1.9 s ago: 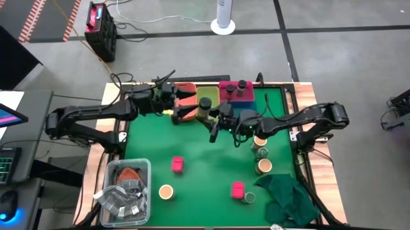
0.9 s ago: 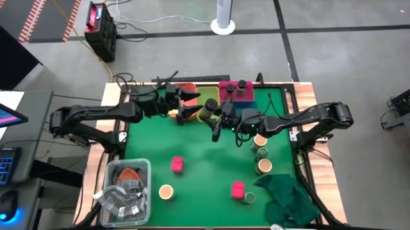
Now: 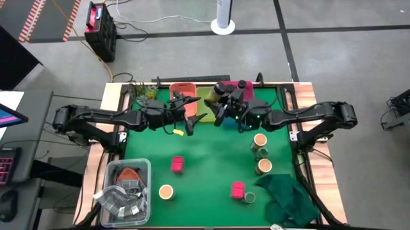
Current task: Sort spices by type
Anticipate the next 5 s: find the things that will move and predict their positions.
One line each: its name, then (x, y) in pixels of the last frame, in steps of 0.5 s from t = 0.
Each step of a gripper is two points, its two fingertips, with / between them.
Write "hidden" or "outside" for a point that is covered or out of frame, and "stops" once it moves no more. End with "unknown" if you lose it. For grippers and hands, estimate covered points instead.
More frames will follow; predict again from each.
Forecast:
yellow spice bottle with black cap: (216, 93) (215, 103) (206, 117) (199, 118) (199, 118) (198, 119) (198, 119) (198, 120) (199, 119) (209, 111) (226, 100)
robot's left gripper: (201, 98)/(207, 113) (199, 98)/(203, 111) (204, 104)/(204, 118) (205, 112)/(205, 123) (205, 114)/(204, 121) (203, 115)/(203, 122) (203, 117)/(202, 124) (203, 119)/(202, 127) (203, 118)/(202, 126) (202, 111)/(203, 124) (189, 97)/(195, 108)
robot's right gripper: (206, 99)/(210, 94) (207, 113)/(211, 105) (199, 124)/(202, 116) (193, 127)/(196, 118) (196, 130)/(200, 118) (209, 123)/(214, 109) (200, 122)/(205, 108) (198, 120)/(202, 106) (195, 119)/(199, 106) (198, 113)/(201, 104) (226, 92)/(234, 86)

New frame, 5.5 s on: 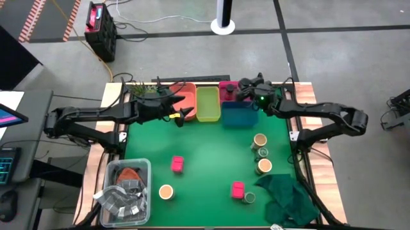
yellow spice bottle with black cap: (243, 89) (249, 90) (244, 95) (242, 95) (239, 96) stops
pink spice container: (177, 164) (177, 164) (177, 164) (177, 164) (177, 164) (177, 164) (177, 164) (177, 164) (177, 164) (177, 161) (180, 142)
robot's left gripper: (186, 97)/(194, 107) (186, 97)/(194, 107) (186, 98)/(194, 107) (188, 101)/(194, 111) (173, 136)/(175, 144) (166, 151)/(173, 157) (171, 154)/(182, 159) (172, 158)/(184, 161) (172, 160)/(185, 163) (172, 161)/(182, 164) (179, 146)/(187, 149)
robot's right gripper: (239, 83)/(248, 80) (246, 84)/(255, 82) (241, 88)/(250, 86) (238, 88)/(250, 85) (229, 97)/(240, 89) (224, 110)/(235, 99) (221, 117)/(231, 104) (222, 135)/(228, 119) (222, 138)/(228, 122) stops

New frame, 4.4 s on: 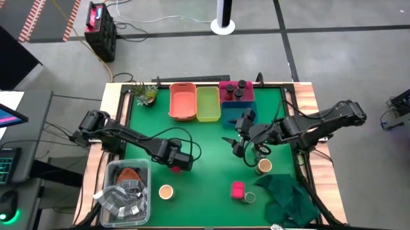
pink spice container: (176, 164) (180, 146) (182, 124) (182, 98) (182, 93) stops
robot's left gripper: (171, 161)/(183, 165) (177, 152)/(185, 155) (181, 113)/(188, 117) (180, 88)/(182, 96) (182, 90)/(182, 98) (182, 80)/(184, 91) (196, 117)/(199, 129) (187, 172)/(192, 185) (176, 182)/(179, 202) (171, 182)/(173, 201) (167, 185)/(170, 202)
robot's right gripper: (222, 138)/(228, 122) (224, 140)/(229, 123) (220, 126)/(227, 112) (210, 116)/(218, 105) (213, 122)/(222, 110) (218, 121)/(226, 109) (229, 133)/(235, 119) (235, 144)/(239, 128) (234, 151)/(238, 135) stops

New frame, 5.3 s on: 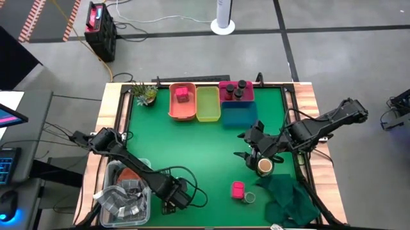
robot's left gripper: (166, 187)/(168, 199) (177, 168)/(180, 179) (194, 127)/(197, 137) (198, 101)/(200, 110) (202, 95)/(204, 105) (202, 94)/(205, 104) (203, 89)/(207, 102) (204, 82)/(210, 96) (210, 92)/(217, 106) (202, 98)/(209, 113) (201, 96)/(209, 111)
robot's right gripper: (234, 154)/(238, 137) (233, 149)/(237, 132) (234, 142)/(240, 127) (230, 124)/(239, 112) (229, 120)/(239, 110) (228, 124)/(238, 114) (229, 124)/(239, 114) (243, 130)/(254, 121) (253, 138)/(265, 130) (253, 145)/(264, 136) (252, 148)/(262, 141)

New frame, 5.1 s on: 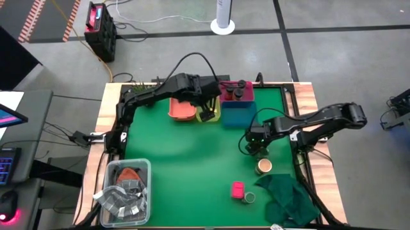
glass spice jar with wooden lid: hidden (248, 136) (229, 120) (210, 107) (206, 106) stops
robot's left gripper: (201, 95)/(208, 110) (196, 98)/(200, 114) (181, 104)/(189, 116) (168, 97)/(178, 108) (169, 99)/(179, 110) (170, 99)/(179, 110) (170, 99)/(179, 109) (175, 102)/(185, 106) (177, 105)/(186, 111) (176, 109)/(185, 115) (176, 111)/(184, 118)
robot's right gripper: (251, 148)/(260, 141) (240, 142)/(248, 134) (224, 124)/(232, 117) (205, 112)/(213, 105) (202, 112)/(213, 105) (219, 116)/(229, 106) (254, 158)/(260, 144) (264, 164)/(275, 154) (259, 171)/(273, 161) stops

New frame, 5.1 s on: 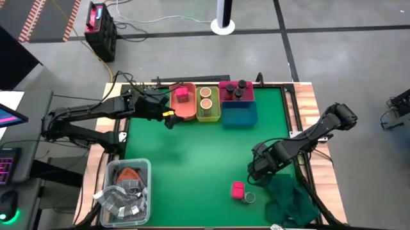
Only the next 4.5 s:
glass spice jar with wooden lid: hidden hidden hidden (243, 159) (230, 122) (218, 109) (212, 106) stops
robot's left gripper: (176, 111)/(184, 118) (176, 110)/(184, 118) (175, 108)/(184, 116) (175, 108)/(184, 116) (176, 110)/(184, 118) (179, 107)/(186, 117) (181, 110)/(187, 120) (181, 108)/(188, 116) (181, 106)/(188, 114) (184, 107)/(192, 115)
robot's right gripper: (257, 172)/(272, 163) (257, 172)/(270, 165) (257, 176)/(268, 169) (247, 168)/(255, 159) (225, 126)/(233, 119) (218, 108)/(226, 101) (212, 108)/(220, 100) (210, 113)/(217, 105) (211, 115)/(219, 104) (232, 133)/(240, 120)

